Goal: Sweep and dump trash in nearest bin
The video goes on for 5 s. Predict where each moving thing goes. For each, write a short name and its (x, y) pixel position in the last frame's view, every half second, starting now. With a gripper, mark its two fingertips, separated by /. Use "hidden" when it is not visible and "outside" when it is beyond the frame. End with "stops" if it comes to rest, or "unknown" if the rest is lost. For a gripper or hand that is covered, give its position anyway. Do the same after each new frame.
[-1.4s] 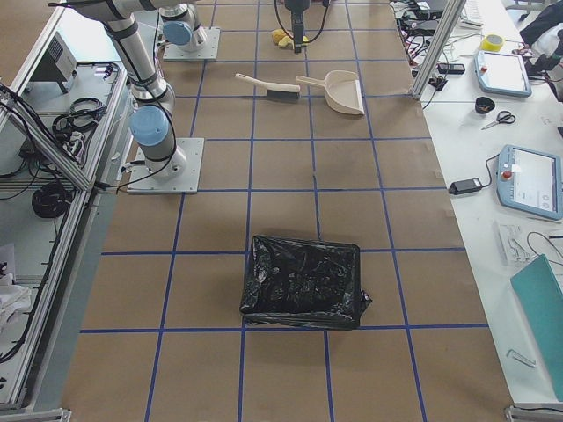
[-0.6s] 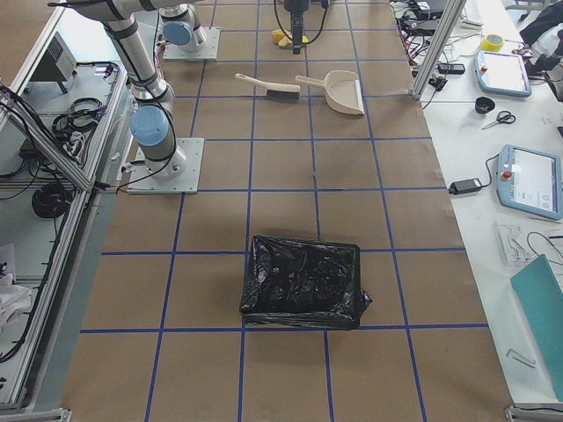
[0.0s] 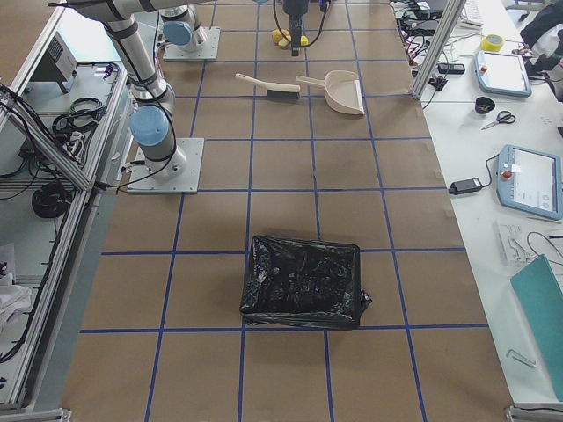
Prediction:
beige dustpan: (340, 91) (340, 91) (340, 91) (340, 91) (340, 91) (340, 91) (340, 91) (340, 91) (340, 92) (345, 86) (357, 68)
robot's left gripper: outside outside outside outside/(306, 6) (318, 11)/(319, 22) (318, 38)/(319, 49) (315, 62)/(316, 74) (309, 75)/(309, 88) (306, 80)/(305, 92) (304, 85)/(303, 89) (316, 67)/(315, 71)
robot's right gripper: (294, 39)/(295, 56) (294, 39)/(295, 56) (287, 40)/(289, 56) (268, 46)/(269, 60) (265, 47)/(266, 61) (262, 51)/(261, 65) (257, 61)/(254, 75) (251, 75)/(246, 88) (249, 77)/(244, 89) (248, 80)/(245, 88) (247, 83)/(246, 87)

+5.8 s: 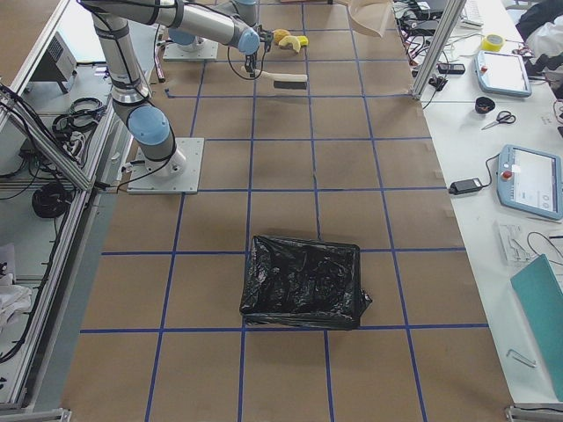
beige hand brush: (281, 78) (284, 73) (287, 68) (290, 61) (290, 59) (290, 57) (289, 52) (288, 48) (285, 45) (282, 43) (283, 39)
beige dustpan: (368, 14) (347, 8) (324, 5) (301, 7) (301, 12) (300, 16) (299, 17) stops
robot's left gripper: (329, 1)/(327, 5) outside outside outside outside outside outside stops
robot's right gripper: (254, 74)/(253, 78) (257, 68)/(256, 72) (259, 64)/(258, 68) (263, 56)/(262, 60) (265, 51)/(263, 55) (267, 46)/(264, 49) (270, 41)/(266, 43) (272, 36)/(268, 38) (268, 33)/(264, 35) (262, 30)/(259, 32) (261, 28)/(258, 31)

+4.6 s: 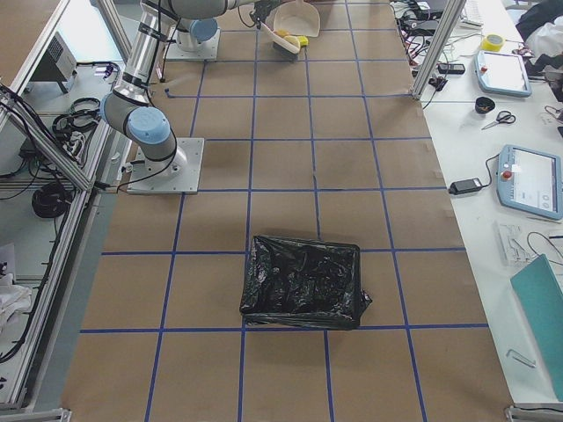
beige hand brush: (281, 42) (283, 38) (285, 32) (289, 24) (293, 16) (298, 15) (304, 19) (309, 24) (301, 47) (289, 66) (274, 84)
beige dustpan: (296, 18) (296, 18) (296, 18) (296, 18) (296, 18) (297, 19) (298, 20) (300, 20) (314, 6) hidden hidden
round brown bun: (281, 36) (282, 33) (282, 30) (282, 26) (282, 22) (282, 21) (284, 23) (286, 24) (301, 8) hidden hidden
pale curved croissant: (290, 42) hidden hidden hidden (297, 25) (298, 25) (299, 26) (301, 26) (313, 8) hidden hidden
yellow sponge: (302, 40) (304, 38) (306, 35) (309, 31) (313, 28) (314, 27) (315, 27) (316, 27) (324, 7) hidden hidden
robot's left gripper: outside outside outside outside outside (302, 1)/outside (303, 1)/(298, 0) (306, 2)/(300, 2) outside outside outside
robot's right gripper: (262, 29)/(258, 32) (261, 28)/(258, 30) (260, 23)/(258, 27) (260, 16)/(260, 21) (268, 15)/(268, 20) (274, 11)/(274, 16) (276, 11)/(276, 15) (289, 21)/(288, 26) (276, 43)/(275, 46) (255, 71)/(255, 74) (245, 82)/(246, 86)

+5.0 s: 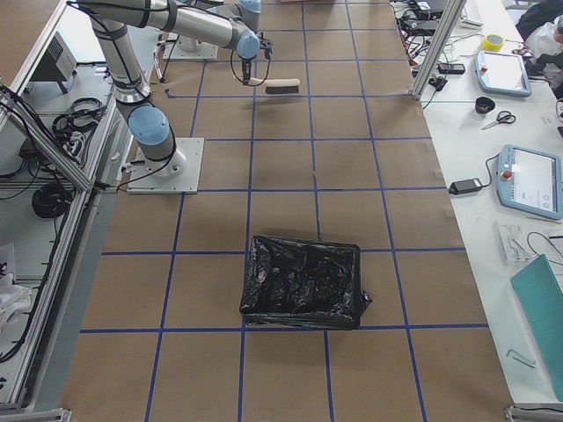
robot's right gripper: (246, 82)/(246, 86) (243, 83)/(243, 87) (243, 84)/(243, 87) (243, 84)/(243, 88) (243, 85)/(243, 89) (243, 87)/(243, 90) (244, 88)/(244, 92) (245, 85)/(245, 93) (250, 80)/(250, 90) (260, 64)/(261, 75) (269, 43)/(271, 56)

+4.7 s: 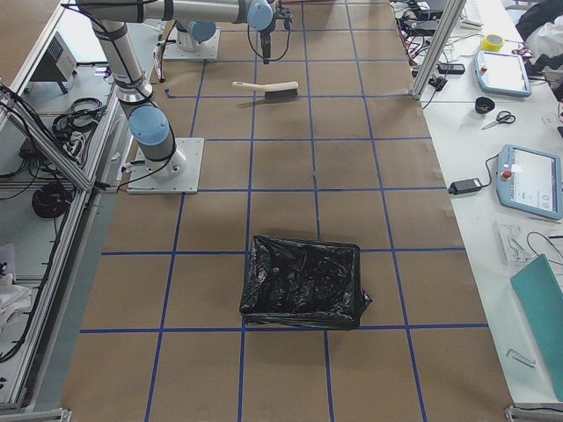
beige dustpan: hidden hidden (366, 16) (361, 28) (352, 53) (343, 78) (338, 90) stops
robot's left gripper: outside outside outside (323, 27)/(322, 32) (313, 55)/(312, 60) (305, 72)/(305, 77) (302, 81)/(302, 86) (302, 83)/(301, 88) (301, 83)/(301, 88) (304, 74)/(304, 85) (317, 47)/(318, 58)
robot's right gripper: (263, 56)/(264, 68) (273, 34)/(274, 48) (284, 32)/(284, 46) (289, 37)/(289, 52) (282, 40)/(283, 58) stops

